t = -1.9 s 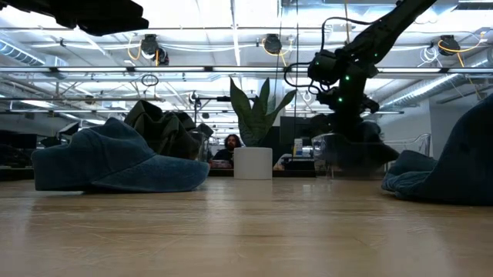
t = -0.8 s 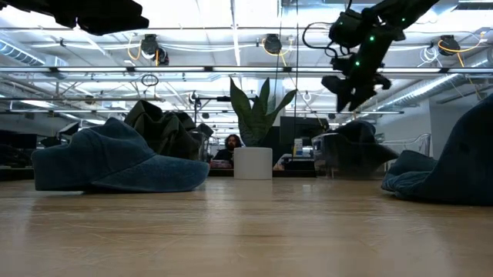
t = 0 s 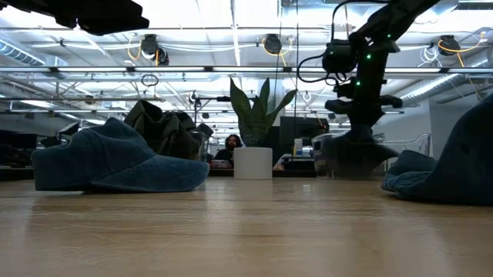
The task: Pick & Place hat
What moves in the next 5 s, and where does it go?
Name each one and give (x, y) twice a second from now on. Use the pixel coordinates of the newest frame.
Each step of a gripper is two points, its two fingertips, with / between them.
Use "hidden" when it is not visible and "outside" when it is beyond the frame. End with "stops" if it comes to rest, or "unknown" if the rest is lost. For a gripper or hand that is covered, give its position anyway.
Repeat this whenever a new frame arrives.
blue denim cap: (454, 160) (454, 160) (454, 160) (454, 160) (454, 160) (454, 160) (454, 160) (454, 160) (450, 149) (428, 95) (332, 18)
robot's left gripper: (149, 21)/(141, 9) (149, 22)/(141, 8) (150, 23)/(144, 10) (150, 24)/(143, 11) (150, 24)/(143, 11) (150, 26)/(143, 9) (150, 27)/(143, 7) (150, 27)/(143, 7) (150, 26)/(141, 3) (150, 24)/(141, 4) (152, 9)/outside
robot's right gripper: (353, 137)/(357, 136) (340, 143)/(342, 142) (334, 122)/(346, 121) (332, 106)/(342, 112) (352, 62)/(357, 75) (402, 16)/(394, 50) outside/(481, 63) outside outside outside outside

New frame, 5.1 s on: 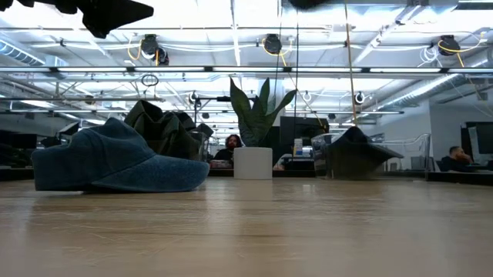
robot's left gripper: (153, 9)/outside outside outside outside outside outside outside outside outside outside outside

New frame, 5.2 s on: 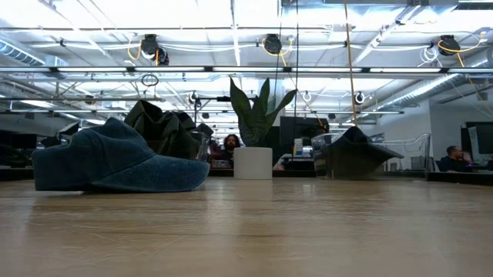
blue denim cap: hidden hidden (445, 14) (362, 43) (334, 60) (347, 79) (360, 98) (372, 114) (381, 120) (370, 141) (371, 147)
robot's left gripper: outside outside (194, 2)/(196, 12) outside/(197, 9) outside/(196, 9) outside/(195, 5) outside/(198, 7) stops
robot's right gripper: outside outside outside outside (339, 17)/(339, 17) (348, 37)/(348, 37) (363, 67)/(363, 67) (379, 72)/(379, 72) (384, 79)/(384, 79) (351, 111)/(351, 111) (352, 146)/(352, 146)

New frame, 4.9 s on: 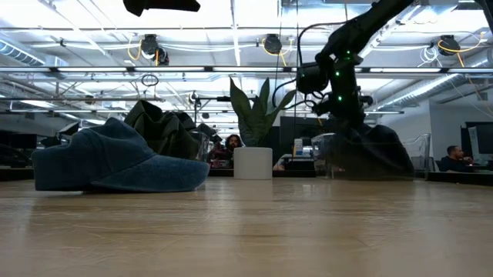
robot's left gripper: outside/(198, 7) outside/(198, 7) outside/(198, 7) outside outside (173, 9)/outside (141, 45)/outside (69, 82)/(103, 44) (37, 117)/(85, 92) (55, 143)/(102, 121) (84, 165)/(130, 148)
robot's right gripper: (353, 141)/(353, 141) (349, 150)/(349, 150) (339, 126)/(348, 123) (323, 88)/(335, 89) (287, 19)/(291, 37) outside outside outside outside outside outside

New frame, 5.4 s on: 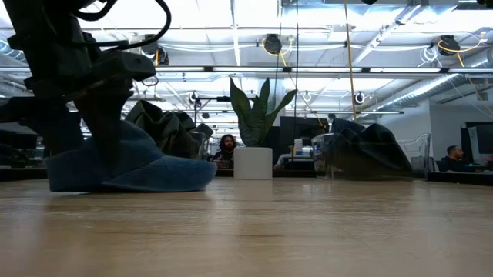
blue denim cap: (127, 162) (129, 162) (137, 138) (164, 85) (191, 31) (189, 42) (231, 6) hidden hidden hidden (270, 9)
robot's left gripper: (94, 167)/(120, 159) (108, 162)/(109, 162) (119, 125)/(120, 125) (130, 83)/(130, 83) (151, 21)/(151, 21) (151, 35)/(150, 35) outside outside outside outside outside

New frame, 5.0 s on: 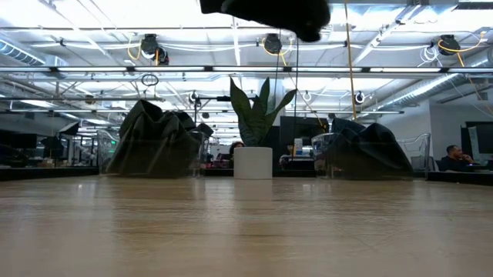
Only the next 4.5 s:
blue denim cap: (270, 9) (270, 8) (310, 21) (360, 58) (375, 70) (363, 61) (359, 69) (343, 24) hidden hidden
robot's left gripper: outside outside (222, 5)/(225, 1) (221, 6)/outside (220, 6)/outside (219, 6)/outside (223, 15)/(227, 6) outside outside outside
robot's right gripper: outside outside (303, 9)/(303, 9) (340, 55)/(340, 55) (356, 70)/(356, 70) (349, 50)/(349, 50) (341, 64)/(341, 64) outside outside outside

